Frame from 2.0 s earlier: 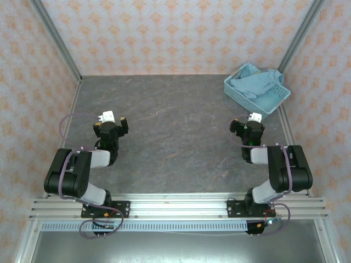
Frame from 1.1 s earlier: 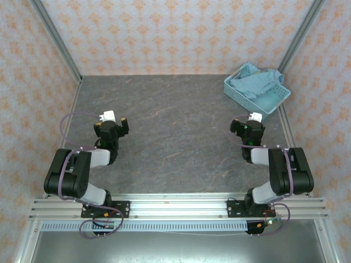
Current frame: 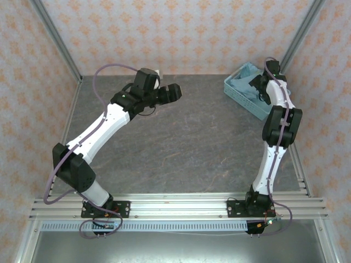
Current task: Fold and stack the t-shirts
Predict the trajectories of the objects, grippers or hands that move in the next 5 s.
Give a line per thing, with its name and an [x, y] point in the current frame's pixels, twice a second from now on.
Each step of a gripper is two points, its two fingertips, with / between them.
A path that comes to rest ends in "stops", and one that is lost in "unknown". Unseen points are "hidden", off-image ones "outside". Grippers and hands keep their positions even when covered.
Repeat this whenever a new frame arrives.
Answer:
light blue t-shirt: [256, 82] [256, 82] [256, 78] [263, 61] [214, 103] [178, 125] [175, 124] [172, 123] [169, 119] [163, 109] [157, 112]
robot's left gripper: [162, 96]/[178, 91] [160, 90]/[175, 86] [155, 96]/[170, 92] [146, 98]/[161, 94] [117, 102]/[134, 95] [124, 134]/[141, 127] [150, 164]/[169, 159] [151, 153]/[151, 153] [133, 137]/[133, 137] [99, 94]/[99, 94] [85, 62]/[85, 62]
robot's right gripper: [254, 86]/[266, 98] [255, 90]/[256, 90] [266, 59]/[266, 59] outside [168, 60]/[168, 60] [154, 111]/[164, 113] [222, 112]/[234, 119] [225, 125]/[235, 132] [222, 123]/[222, 123] [239, 78]/[239, 78] [252, 55]/[252, 55]

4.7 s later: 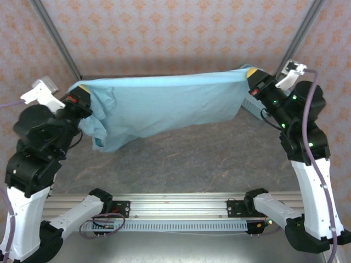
light blue t-shirt: [160, 105] [155, 116] [147, 122] [136, 119] [155, 127] [167, 133] stops
robot's left gripper: [83, 86]/[84, 86] [99, 52]/[105, 46] [115, 110]/[127, 101] [113, 143]/[120, 139] [139, 155]/[146, 150] [123, 120]/[131, 110] [127, 114]/[132, 108] [129, 105]/[129, 105] [133, 73]/[133, 73] [132, 76]/[135, 65] [121, 93]/[124, 88]
robot's right gripper: [251, 71]/[251, 71] [230, 48]/[233, 52] [207, 96]/[217, 102] [180, 131]/[186, 134] [212, 144]/[217, 146] [210, 128]/[219, 133] [201, 131]/[210, 135] [201, 133]/[209, 137] [202, 138]/[210, 142] [202, 138]/[211, 142] [205, 137]/[213, 141]

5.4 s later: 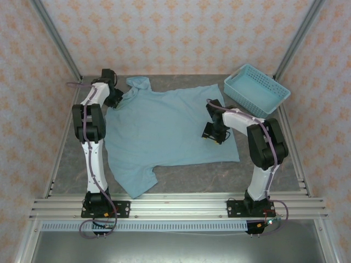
light blue t-shirt: [166, 131] [160, 133] [163, 132] [163, 132] [163, 132] [164, 131] [165, 130] [165, 130] [164, 128] [163, 122] [163, 120]
robot's left gripper: [116, 105]/[118, 103] [99, 109]/[103, 102] [128, 89]/[132, 81] [130, 92]/[132, 87] [132, 87]/[132, 87] [141, 78]/[141, 78] [143, 81]/[150, 75] [123, 90]/[131, 82] [121, 124]/[127, 117] [117, 100]/[125, 92] [119, 137]/[128, 129]
robot's right gripper: [206, 138]/[215, 142] [206, 138]/[214, 142] [206, 139]/[214, 142] [206, 139]/[214, 142] [206, 139]/[214, 142] [206, 139]/[214, 142] [206, 139]/[214, 142] [212, 136]/[220, 140] [211, 129]/[218, 133] [210, 123]/[218, 128] [218, 127]/[227, 133]

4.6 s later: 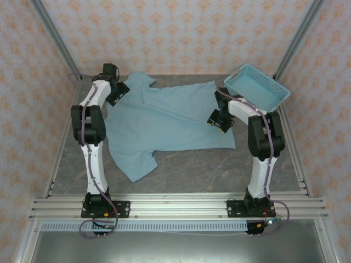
light blue t-shirt: [163, 120] [163, 120] [163, 120] [162, 120] [161, 121] [159, 124] [159, 126] [159, 121] [159, 116] [159, 115] [159, 113]
robot's left gripper: [116, 101]/[125, 92] [120, 160]/[128, 153] [124, 182]/[130, 174] [126, 168]/[126, 168] [121, 173]/[121, 173] [108, 170]/[108, 170] [111, 162]/[111, 162] [116, 136]/[116, 136] [114, 118]/[114, 118] [115, 111]/[115, 111] [113, 106]/[113, 106]
robot's right gripper: [211, 124]/[220, 129] [220, 134]/[229, 140] [223, 148]/[232, 154] [227, 147]/[235, 152] [229, 148]/[231, 150] [224, 159]/[224, 159] [227, 159]/[227, 159] [224, 141]/[224, 141] [223, 133]/[223, 133] [222, 128]/[222, 128] [221, 123]/[221, 123]

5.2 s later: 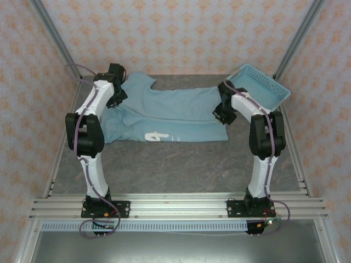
light blue t-shirt: [159, 112] [159, 112] [159, 112] [159, 113] [159, 116] [160, 126] stops
robot's left gripper: [114, 103]/[114, 103] [89, 133]/[98, 124] [98, 145]/[103, 134] [101, 138]/[101, 136] [97, 146]/[97, 146] [90, 162]/[93, 154] [118, 149]/[124, 138] [129, 147]/[131, 143] [137, 121]/[137, 121] [149, 121]/[149, 121] [126, 123]/[137, 119]
robot's right gripper: [220, 121]/[221, 122] [223, 125]/[231, 131] [221, 138]/[230, 145] [224, 142]/[228, 145] [230, 140]/[230, 140] [230, 147]/[236, 151] [209, 130]/[218, 136] [206, 129]/[215, 135] stops

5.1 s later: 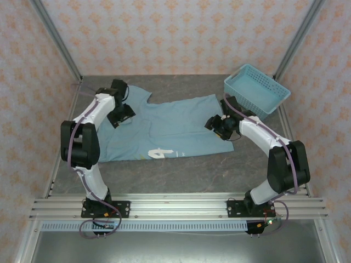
robot's left gripper: [120, 125]/[130, 118] [128, 126]/[136, 117] [117, 117]/[125, 109] [104, 130]/[111, 123] [103, 159]/[107, 156] [97, 154]/[97, 154] [99, 150]/[99, 150] [107, 150]/[107, 150] [113, 154]/[114, 154] [103, 161]/[108, 157] [104, 153]/[104, 153]
robot's right gripper: [208, 128]/[216, 134] [208, 128]/[216, 134] [208, 129]/[216, 135] [216, 128]/[223, 133] [215, 127]/[221, 131] [219, 129]/[224, 132] [223, 130]/[223, 130] [224, 127]/[224, 127] [222, 127]/[226, 129] [218, 135]/[225, 139] [219, 142]/[226, 146]

